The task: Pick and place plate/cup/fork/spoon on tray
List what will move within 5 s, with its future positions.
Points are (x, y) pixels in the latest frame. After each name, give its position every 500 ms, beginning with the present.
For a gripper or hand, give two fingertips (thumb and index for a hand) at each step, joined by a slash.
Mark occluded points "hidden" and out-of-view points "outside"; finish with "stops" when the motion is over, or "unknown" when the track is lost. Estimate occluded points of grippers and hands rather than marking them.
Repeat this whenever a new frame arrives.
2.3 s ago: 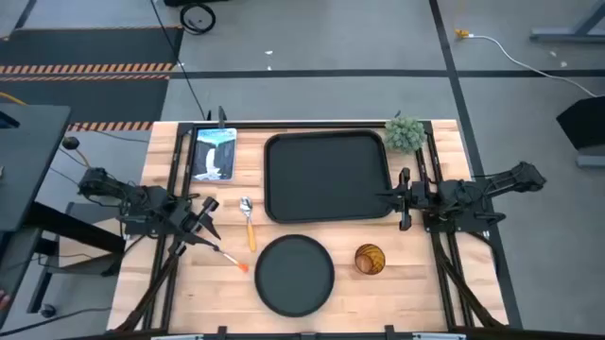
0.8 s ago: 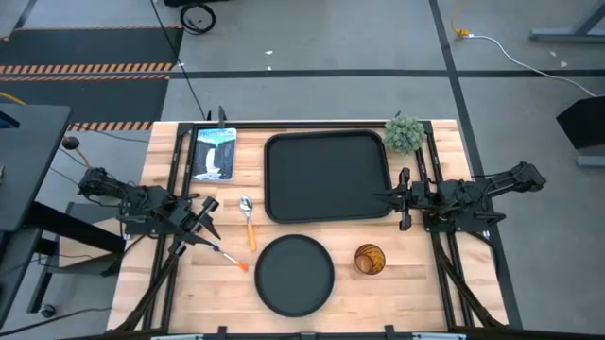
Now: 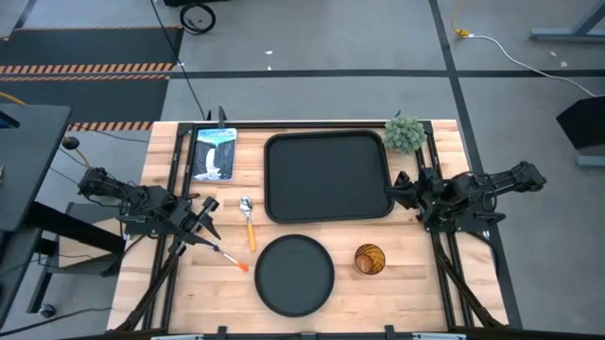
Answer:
amber cup: (370, 259) (370, 259) (370, 259) (370, 259) (370, 259) (369, 258) (371, 245) (370, 209) (367, 161) (368, 141) (370, 137)
robot's right gripper: (383, 192)/(383, 191) (374, 232)/(374, 232) (371, 244)/(371, 244) (366, 252)/(364, 244) (366, 250)/(364, 241) (366, 249)/(365, 243) (372, 240)/(372, 239) (362, 194)/(362, 193) (366, 140)/(366, 140) (373, 128)/(374, 127) (373, 129)/(375, 126)

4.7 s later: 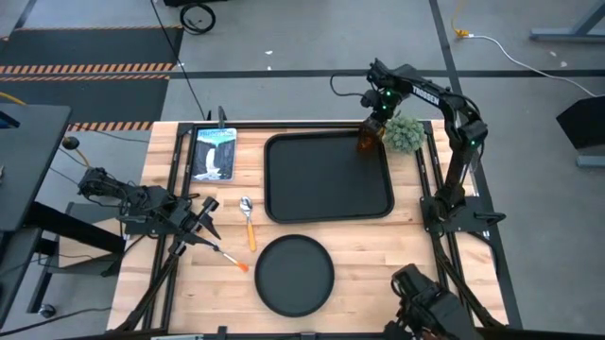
robot's right gripper: (374, 128)/(374, 127) (373, 128)/(376, 123) (361, 129)/(366, 120) (332, 175)/(334, 167) (329, 223)/(331, 215) (327, 241)/(330, 233) (332, 253)/(337, 244) (324, 268)/(330, 258) (330, 258)/(337, 249) (328, 262)/(334, 253) (326, 263)/(330, 257)

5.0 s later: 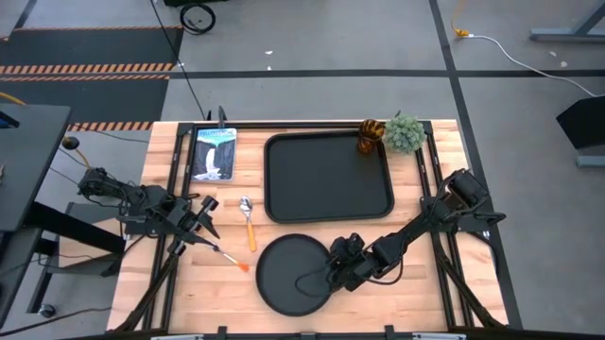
round black plate: (296, 275) (303, 290) (310, 272) (321, 225) (333, 189) (345, 185) (348, 184) stops
human hand: outside outside outside outside outside (379, 337)/(387, 329) (372, 335)/(373, 324) (371, 338)/(362, 328) outside outside outside
robot's left gripper: (218, 239)/(214, 245) (218, 238)/(214, 245) (218, 238)/(214, 245) (218, 238)/(214, 245) (218, 238)/(214, 245) (218, 238)/(214, 245) (218, 238)/(214, 245) (218, 238)/(214, 245) (218, 238)/(214, 245) (221, 232)/(217, 239) (213, 227)/(209, 234)
robot's right gripper: (326, 263)/(330, 257) (325, 259)/(325, 258) (320, 241)/(320, 241) (325, 178)/(325, 178) (324, 150)/(324, 150) (332, 156)/(332, 156) (335, 154)/(334, 152) (331, 159)/(327, 152) (304, 159)/(304, 152) (305, 180)/(304, 171) (312, 208)/(312, 200)

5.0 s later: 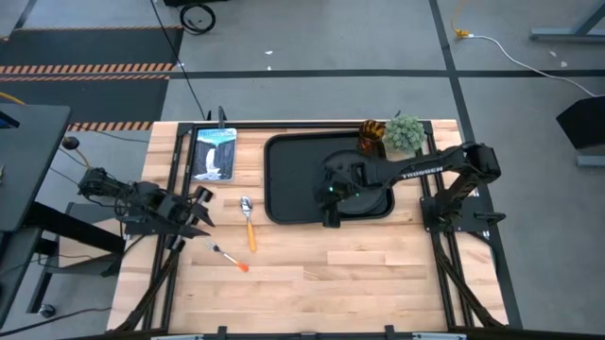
robot's left gripper: (213, 227)/(209, 234) (217, 204)/(214, 211) (220, 180)/(220, 186) (225, 185)/(224, 191) (243, 194)/(243, 199) (257, 203)/(259, 207) (260, 219)/(263, 222) (242, 239)/(248, 242) (231, 254)/(233, 260) (227, 255)/(225, 261) (226, 255)/(224, 261)
robot's right gripper: (312, 208)/(312, 200) (332, 218)/(331, 209) (360, 213)/(358, 204) (372, 212)/(369, 202) (377, 213)/(374, 204) (376, 218)/(373, 208) (376, 218)/(373, 209) (376, 219)/(373, 209) (375, 219)/(371, 209) (373, 220)/(369, 210) (370, 221)/(367, 212)

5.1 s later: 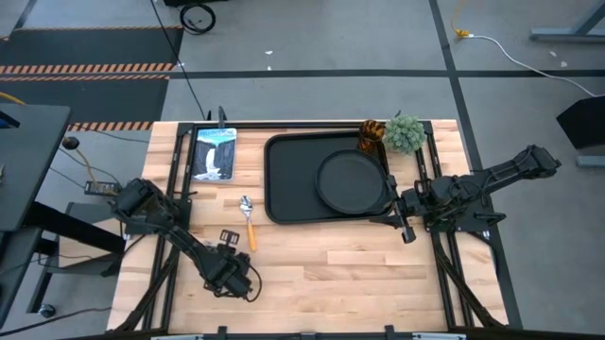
robot's left gripper: (226, 255)/(224, 261) (225, 259)/(224, 262) (230, 261)/(230, 261) (265, 226)/(265, 226) (293, 194)/(293, 194) (299, 185)/(298, 185) (297, 185)/(296, 185) (302, 180)/(295, 183) (300, 188)/(300, 196) (269, 210)/(273, 216) (244, 217)/(249, 221)

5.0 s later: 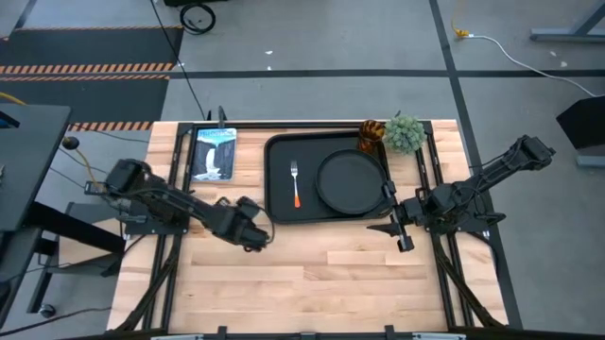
spoon with yellow-orange handle: hidden (249, 224) hidden hidden hidden (263, 197) (278, 178) (281, 180) stops
robot's left gripper: (244, 217)/(249, 221) (242, 220)/(252, 225) (245, 224)/(255, 229) (244, 230)/(246, 231) (238, 221)/(240, 222) (266, 199)/(268, 199) (284, 178)/(286, 177) (283, 183)/(285, 182) (281, 185)/(284, 184) (277, 183)/(283, 183) (269, 177)/(274, 179)
robot's right gripper: (367, 227)/(364, 217) (366, 229)/(363, 219) (365, 230)/(362, 220) (365, 230)/(362, 220) (365, 230)/(362, 220) (365, 230)/(362, 220) (365, 230)/(362, 220) (367, 232)/(364, 222) (368, 233)/(364, 223) (376, 233)/(371, 224) (377, 206)/(375, 202)

